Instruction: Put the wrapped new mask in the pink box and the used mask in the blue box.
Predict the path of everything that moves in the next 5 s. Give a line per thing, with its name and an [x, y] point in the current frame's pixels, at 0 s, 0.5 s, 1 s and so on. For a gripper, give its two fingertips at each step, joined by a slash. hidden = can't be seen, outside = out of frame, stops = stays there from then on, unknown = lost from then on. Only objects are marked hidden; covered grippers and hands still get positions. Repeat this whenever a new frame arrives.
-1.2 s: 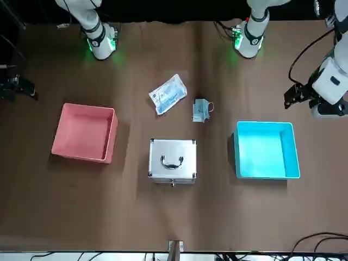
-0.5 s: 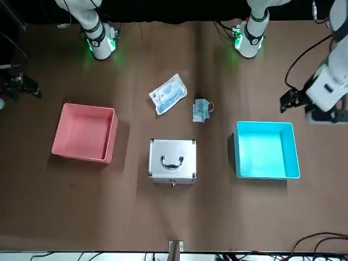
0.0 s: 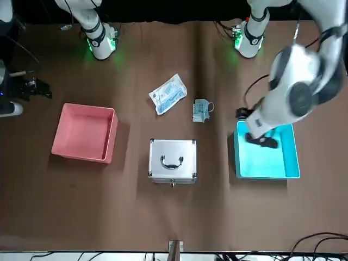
wrapped mask in plastic packet: [168, 94] [168, 94] [168, 94] [168, 94] [168, 94] [168, 94] [168, 94] [168, 93] [168, 92] [158, 97] [131, 113]
folded blue used mask: [201, 110] [201, 110] [201, 110] hidden hidden [224, 114] [237, 124] [251, 138] [254, 147] [253, 152] [252, 153]
left gripper: [51, 98]/[51, 94] [83, 104]/[83, 99] [121, 106]/[120, 101] [144, 102]/[143, 98] [156, 99]/[154, 95] [160, 97]/[159, 93] [163, 95]/[162, 92] [164, 95]/[162, 92] [163, 94]/[162, 91] [151, 99]/[151, 97] [121, 112]/[121, 109]
right gripper: [238, 119]/[237, 114] [204, 121]/[204, 115] [196, 116]/[197, 108] [197, 111]/[198, 106] [200, 110]/[201, 107] [210, 113]/[211, 110] [231, 125]/[231, 122] [246, 139]/[246, 136] [250, 149]/[250, 146] [252, 155]/[252, 150] [264, 152]/[264, 146]

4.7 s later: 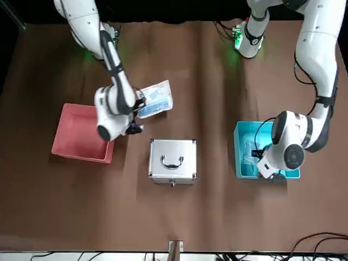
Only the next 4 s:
wrapped mask in plastic packet: [153, 99] [120, 119] [93, 125] [84, 130] [90, 134] stops
left gripper: [145, 102]/[145, 99] [109, 117]/[109, 114] [83, 121]/[83, 119] [75, 127]/[75, 125] [75, 137]/[75, 133] [53, 137]/[53, 133] [27, 118]/[27, 114] [30, 112]/[30, 107] [35, 109]/[35, 104]
right gripper: [252, 156]/[252, 151] [269, 150]/[269, 144] [283, 130]/[282, 124] [288, 118]/[287, 113] [288, 115]/[287, 110] [283, 111]/[281, 106] [283, 111]/[282, 105] [282, 113]/[281, 108] [282, 115]/[281, 110]

